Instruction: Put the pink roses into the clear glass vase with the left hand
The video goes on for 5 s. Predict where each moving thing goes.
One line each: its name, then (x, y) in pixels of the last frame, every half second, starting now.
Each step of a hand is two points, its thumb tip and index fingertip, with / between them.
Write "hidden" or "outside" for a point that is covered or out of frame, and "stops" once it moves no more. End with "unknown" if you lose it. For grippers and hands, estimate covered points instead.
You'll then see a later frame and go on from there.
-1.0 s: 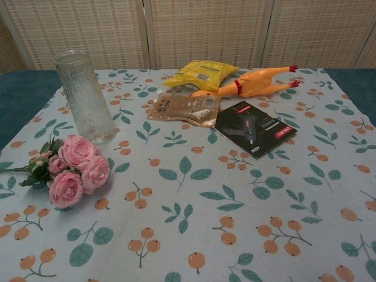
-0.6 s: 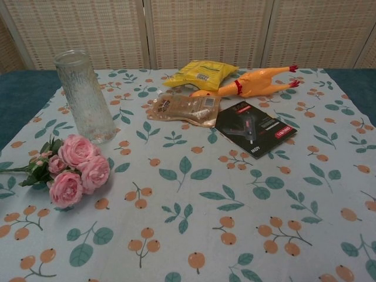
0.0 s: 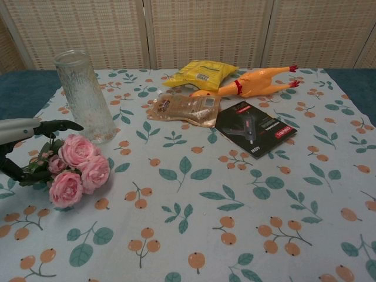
pink rose bouquet: (63, 169) (64, 167) (63, 154) (12, 33) (3, 3) (42, 0) (74, 0) (85, 1) (91, 12) (85, 21) (68, 29)
left robot hand: (49, 175)/(82, 128) (51, 183)/(76, 145) (63, 158)/(76, 135) outside outside outside outside outside (88, 12)/(91, 1) (84, 33)/(85, 15) (68, 52)/(69, 26)

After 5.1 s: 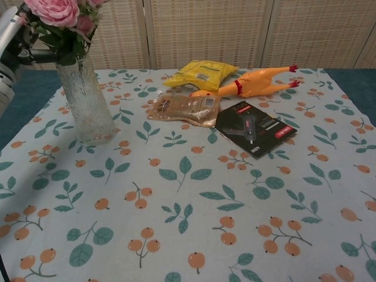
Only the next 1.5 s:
pink rose bouquet: (65, 31) (44, 39) stops
left robot hand: (65, 56)/(66, 28) (42, 61)/(36, 35) (34, 71)/(23, 44) outside

